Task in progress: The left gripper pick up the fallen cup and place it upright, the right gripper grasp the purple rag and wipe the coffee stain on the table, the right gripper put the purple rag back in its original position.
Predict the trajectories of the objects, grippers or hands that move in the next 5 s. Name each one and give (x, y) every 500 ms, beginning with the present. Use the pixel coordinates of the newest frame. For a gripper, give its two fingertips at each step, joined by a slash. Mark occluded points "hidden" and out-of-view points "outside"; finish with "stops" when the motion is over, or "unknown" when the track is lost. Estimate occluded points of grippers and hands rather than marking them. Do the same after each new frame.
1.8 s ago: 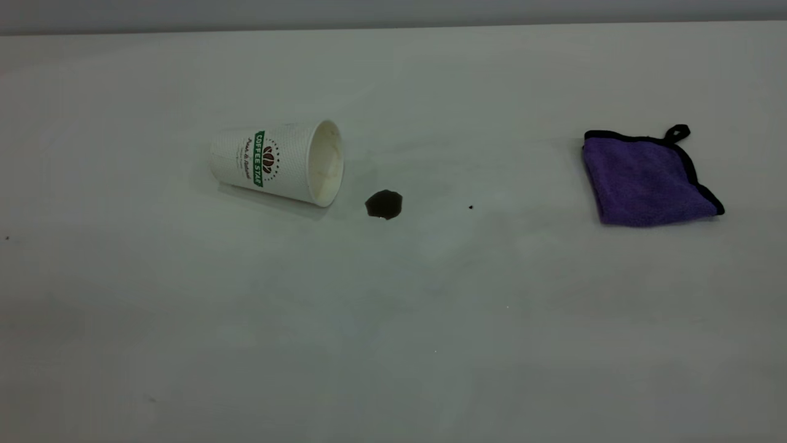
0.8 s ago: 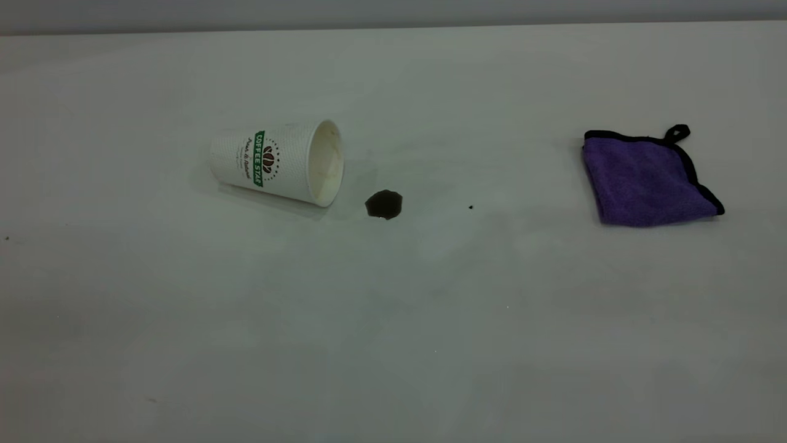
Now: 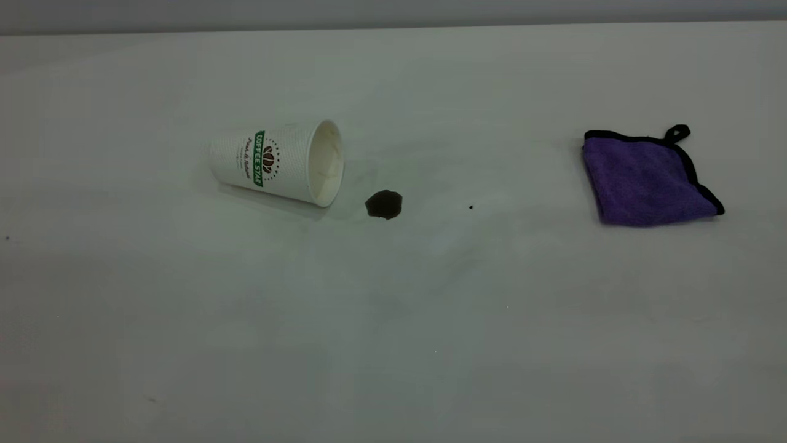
white paper cup: (278, 162) (278, 162) (278, 162) (278, 162) (278, 162) (274, 142) (267, 102) (261, 62) (265, 52) (281, 74) (298, 95)
robot's left gripper: outside outside outside (208, 30)/(276, 74) (266, 113)/(316, 153) (267, 106)/(308, 147) (246, 105)/(256, 117) outside (230, 7)/(231, 7) (266, 69)/(269, 69) (251, 69)/(284, 66)

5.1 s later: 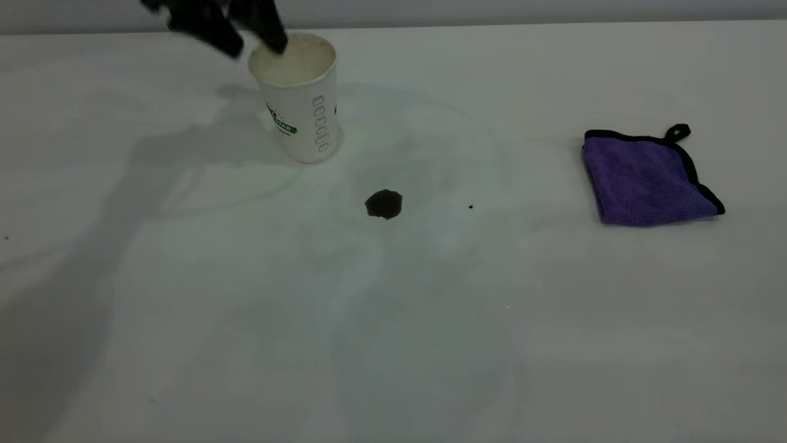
robot's left gripper: (244, 54)/(287, 50) outside outside outside outside outside outside outside stops

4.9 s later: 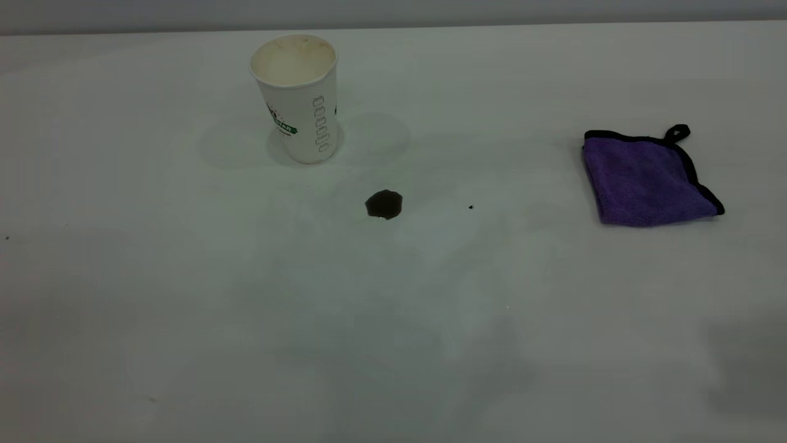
purple rag: (648, 178) (648, 178) (648, 178) (642, 180) (618, 186) (474, 187) (384, 219) (413, 200) (554, 164) (633, 160) (652, 161)
robot's right gripper: outside (722, 102)/outside (618, 146)/(674, 140) (630, 166)/(676, 160) (623, 169)/(628, 168) (463, 137)/(467, 136) (366, 198)/(370, 197) (400, 185)/(404, 184) (562, 151)/(566, 150) (664, 123)/(719, 118) outside

